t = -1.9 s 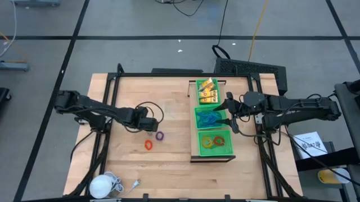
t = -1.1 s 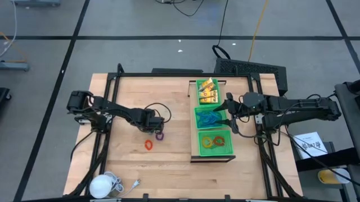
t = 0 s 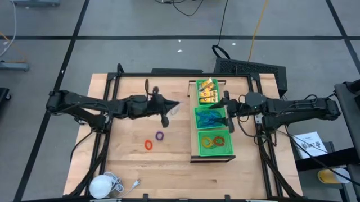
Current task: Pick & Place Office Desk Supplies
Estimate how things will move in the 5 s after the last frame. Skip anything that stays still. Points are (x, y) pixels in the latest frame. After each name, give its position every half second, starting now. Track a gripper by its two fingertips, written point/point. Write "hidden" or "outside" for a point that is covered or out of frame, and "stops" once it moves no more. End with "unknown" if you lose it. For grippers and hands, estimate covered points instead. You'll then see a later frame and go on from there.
blue translucent correction tape: (177, 108) (188, 113) (195, 113) (195, 113) (197, 113) (203, 112) (216, 114) (214, 116) stops
robot's left gripper: (178, 102)/(178, 102) (190, 107)/(190, 108) (198, 110)/(198, 110) (199, 111)/(199, 111) (198, 109)/(198, 113) (182, 97)/(185, 109) (176, 101)/(180, 111) (175, 100)/(180, 111) (161, 115)/(166, 124) (156, 127)/(161, 135) (156, 132)/(159, 136)
robot's right gripper: (210, 119)/(209, 109) (197, 118)/(196, 107) (191, 116)/(190, 106) (187, 114)/(187, 108) (187, 111)/(187, 111) (196, 111)/(196, 111) (211, 115)/(210, 113) (212, 121)/(210, 112) stops

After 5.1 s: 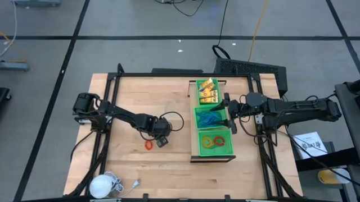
purple coil ring: hidden hidden (177, 107) (183, 108) (184, 108) (184, 109) (185, 109) (185, 109) (185, 111) (199, 125) (215, 140)
robot's left gripper: (157, 133)/(159, 135) (162, 117)/(162, 118) (180, 102)/(181, 103) (187, 104)/(187, 105) (188, 105)/(188, 106) (188, 105)/(188, 106) (188, 107)/(188, 108) (188, 107)/(188, 108) (184, 103)/(186, 109) (175, 97)/(181, 109) (175, 98)/(180, 109)
robot's right gripper: (212, 122)/(210, 111) (211, 121)/(209, 110) (202, 120)/(201, 109) (191, 120)/(190, 110) (186, 119)/(184, 110) (184, 118)/(182, 110) (183, 116)/(182, 108) (182, 112)/(182, 111) (184, 114)/(184, 114) (198, 126)/(198, 125) (219, 146)/(219, 145)

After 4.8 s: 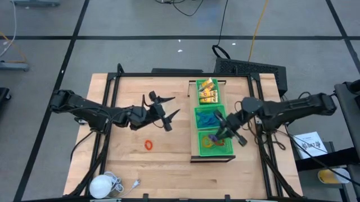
purple coil ring: (213, 137) (217, 143) (215, 145) (213, 147) (211, 149) stops
orange coil ring: (148, 145) (148, 145) (148, 145) (148, 145) (148, 145) hidden hidden hidden (169, 115) (178, 112) (185, 110)
robot's left gripper: (175, 98)/(180, 109) (175, 99)/(180, 109) (174, 101)/(179, 111) (174, 101)/(179, 111) (170, 107)/(174, 116) (150, 133)/(154, 140) (145, 136)/(150, 143) (144, 138)/(147, 141) (155, 126)/(155, 126) (179, 105)/(179, 106) (183, 106)/(183, 107)
robot's right gripper: (212, 139)/(212, 138) (221, 148)/(218, 145) (218, 145)/(213, 138) (220, 147)/(215, 140) (224, 146)/(218, 138) (224, 146)/(218, 138) (224, 145)/(218, 137) (222, 141)/(217, 134) (218, 136)/(214, 128) (207, 129)/(205, 121) (192, 114)/(192, 106)

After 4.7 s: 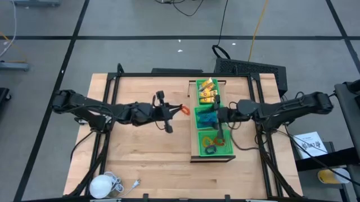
orange coil ring: (185, 110) (185, 109) (186, 109) (186, 108) (196, 118) (213, 137) (220, 146) (222, 149) stops
robot's left gripper: (183, 107)/(183, 107) (183, 106)/(183, 107) (183, 106)/(183, 107) (183, 104)/(183, 108) (171, 99)/(175, 111) (150, 94)/(154, 104) (141, 94)/(144, 103) (142, 96)/(145, 106) (138, 99)/(141, 109) (140, 106)/(142, 115) (141, 107)/(142, 116)
robot's right gripper: (199, 123)/(199, 115) (187, 115)/(188, 106) (185, 113)/(186, 106) (185, 110)/(185, 109) (191, 114)/(191, 113) (217, 139)/(217, 138) (221, 143)/(219, 140) (230, 141)/(226, 135) (243, 100)/(246, 94) (242, 108)/(243, 102) (232, 112)/(233, 106)

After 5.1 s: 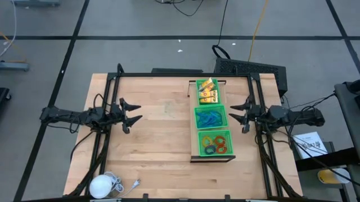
robot's right gripper: (230, 113)/(231, 107) (227, 117)/(228, 111) (226, 112)/(228, 107) (232, 101)/(236, 97) stops

